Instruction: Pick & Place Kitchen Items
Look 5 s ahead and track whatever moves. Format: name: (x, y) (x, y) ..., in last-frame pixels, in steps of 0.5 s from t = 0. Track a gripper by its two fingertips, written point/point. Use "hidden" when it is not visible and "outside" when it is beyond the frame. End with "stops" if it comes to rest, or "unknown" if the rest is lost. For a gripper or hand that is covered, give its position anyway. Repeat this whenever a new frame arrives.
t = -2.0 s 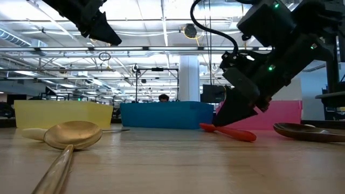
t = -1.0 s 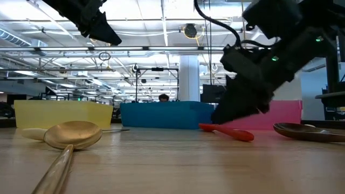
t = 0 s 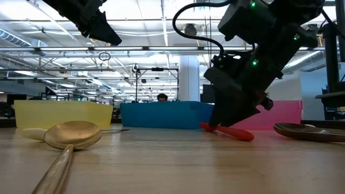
red plastic spoon: (227, 131) (229, 128) (234, 122) (243, 111) (252, 100) hidden hidden hidden hidden hidden hidden
dark wooden spoon: (318, 134) (322, 132) (326, 130) (328, 130) stops
pink plastic bin: (259, 115) (259, 115) (259, 115) (259, 115) (259, 115) (259, 115) (259, 115) (257, 115) (254, 115) (251, 115) (251, 115)
robot's right gripper: (211, 128)/(221, 129) (220, 146)/(226, 145) (218, 121)/(219, 120) (221, 56)/(223, 56) (245, 91)/(246, 91) (246, 112)/(247, 112) (247, 122)/(249, 121) (232, 110)/(239, 110) (223, 96)/(229, 95) (220, 94)/(225, 93) (210, 86)/(217, 87)

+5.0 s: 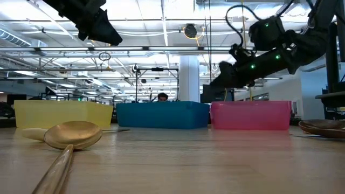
green plastic spoon: hidden hidden hidden hidden hidden hidden hidden hidden hidden (34, 63) (72, 68)
dark wooden spoon: (330, 129) (330, 129) (329, 130) (326, 131) (320, 132) stops
robot's left gripper: (120, 43)/(123, 41) (130, 28)/(130, 17) (137, 17)/(141, 8) (62, 43)/(71, 35) outside outside outside outside outside outside (79, 66)/(81, 65)
robot's right gripper: (210, 86)/(217, 87) (200, 69)/(204, 73) (203, 81)/(206, 83) (201, 68)/(203, 69) (200, 54)/(202, 54) (199, 52)/(202, 52) (200, 52)/(202, 52) (200, 53)/(202, 52) (200, 53)/(202, 52) (200, 52)/(202, 52) (200, 49)/(202, 50)

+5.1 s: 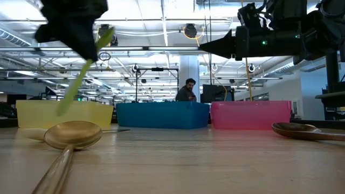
green plastic spoon: (85, 70) (151, 44) (173, 36) (196, 38) (203, 35) (204, 34) (205, 32) (204, 34) (204, 34) (205, 33) (206, 30)
robot's left gripper: (95, 63)/(97, 62) (155, 38)/(156, 37) (175, 28)/(176, 27) (196, 27)/(197, 26) (202, 21)/(204, 20) (203, 20)/(204, 19) (204, 20)/(205, 18) (203, 22)/(205, 21) (202, 26)/(204, 24) (200, 30)/(202, 28) (197, 36)/(203, 30)
robot's right gripper: (200, 49)/(202, 50) (203, 45)/(200, 48) (205, 51)/(201, 58) (207, 49)/(203, 55) (207, 48)/(203, 55) (204, 47)/(203, 49) (200, 48)/(199, 53) (198, 50)/(198, 52) (198, 51)/(198, 53) (198, 57)/(198, 58) (200, 44)/(201, 46)

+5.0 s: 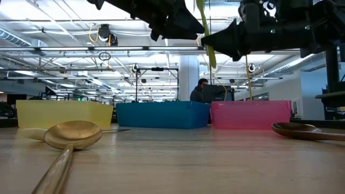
green plastic spoon: (206, 30) (222, 45) (236, 81) (244, 105) hidden hidden hidden hidden hidden hidden hidden
robot's left gripper: (197, 36)/(203, 30) (195, 37)/(201, 33) (196, 36)/(201, 32) (195, 39)/(201, 35) (192, 44)/(198, 41) (192, 44)/(198, 42) (191, 46)/(197, 44) (180, 42)/(184, 39) (177, 18)/(179, 11) (179, 22)/(179, 15) (176, 30)/(175, 23)
robot's right gripper: (200, 44)/(201, 46) (220, 58)/(222, 59) (235, 89)/(237, 90) (248, 120)/(251, 121) (246, 122)/(251, 123) (239, 110)/(244, 111) (230, 79)/(234, 84) (232, 9)/(229, 18) outside outside (217, 25)/(219, 31)

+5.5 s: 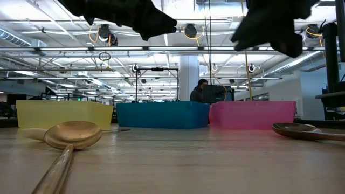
robot's left gripper: (176, 29)/(176, 24) (177, 25)/(177, 19) (176, 30)/(176, 24) (176, 31)/(176, 24) (175, 31)/(176, 23) (174, 34)/(175, 27) (174, 36)/(174, 29) (173, 38)/(173, 31) stops
robot's right gripper: (232, 45)/(235, 52) (226, 44)/(228, 50) (255, 80)/(258, 83) (295, 102)/(299, 104) (296, 107)/(299, 108) (291, 105)/(291, 106) (279, 98)/(279, 100) (295, 99)/(299, 102) (324, 111)/(333, 119) (328, 126)/outside (327, 146)/outside

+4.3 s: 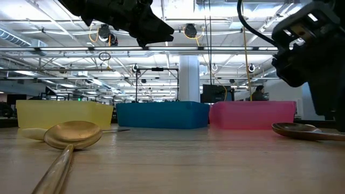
dark wooden spoon: (318, 133) (318, 133) (315, 133) (312, 133) (314, 134) (296, 129) (275, 110) (250, 87) (239, 82) hidden hidden
robot's left gripper: (173, 39)/(173, 32) (172, 39)/(172, 33) (172, 39)/(172, 33) (172, 41)/(172, 36) (171, 43)/(172, 37) (171, 43)/(172, 37) (172, 40)/(172, 33) (172, 31)/(171, 21) (171, 24)/(168, 11) stops
robot's right gripper: (321, 118)/(344, 133) (322, 132)/(343, 143) (319, 146)/(338, 155) (299, 125)/(313, 131) (314, 153)/(326, 154) (300, 148)/(302, 148) (254, 108)/(255, 108) (226, 66)/(227, 66) (235, 87)/(237, 87) (243, 114)/(244, 114) (244, 115)/(247, 114)

